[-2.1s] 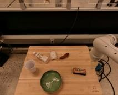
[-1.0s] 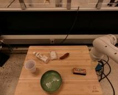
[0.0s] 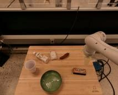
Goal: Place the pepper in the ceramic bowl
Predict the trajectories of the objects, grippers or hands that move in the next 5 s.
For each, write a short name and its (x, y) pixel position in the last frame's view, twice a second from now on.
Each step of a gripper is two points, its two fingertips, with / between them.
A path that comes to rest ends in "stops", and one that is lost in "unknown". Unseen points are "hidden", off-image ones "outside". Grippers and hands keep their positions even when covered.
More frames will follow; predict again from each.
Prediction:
robot's right gripper: (86, 64)/(82, 52) (81, 63)/(78, 51) (78, 62)/(75, 51) (76, 63)/(73, 52) (75, 63)/(71, 52) (73, 63)/(70, 53) (72, 62)/(69, 53) (72, 62)/(68, 53) (72, 62)/(68, 53) (71, 63)/(67, 54) (70, 63)/(67, 54)

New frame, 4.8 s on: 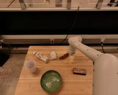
dark red pepper: (64, 56) (64, 56) (64, 56) (64, 56) (64, 57) (64, 59) (65, 59) (65, 60) (63, 60) (63, 62) (63, 64)
robot's right gripper: (71, 63)/(67, 54) (70, 63)/(67, 55) (70, 64)/(66, 55) (70, 63)/(67, 56) (69, 61)/(67, 58) (68, 60)/(68, 59) (69, 59)/(69, 59) (69, 60)/(68, 59) (68, 60)/(67, 60) (68, 62)/(67, 61) (67, 64)/(67, 63)

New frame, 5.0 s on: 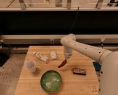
dark red pepper: (63, 64) (61, 66) (60, 68) (59, 71) (57, 74) (56, 76) (55, 78) (54, 79) (54, 80) (54, 80) (54, 81)
robot's right gripper: (67, 64)/(67, 63) (66, 65)/(65, 64) (65, 67)/(64, 66) (63, 69)/(62, 68) (62, 71)/(61, 71) (60, 74)/(59, 73) (59, 75)/(58, 74) (57, 76)/(56, 75) (60, 78)/(55, 74) (61, 79)/(53, 73) (60, 78)/(54, 74)

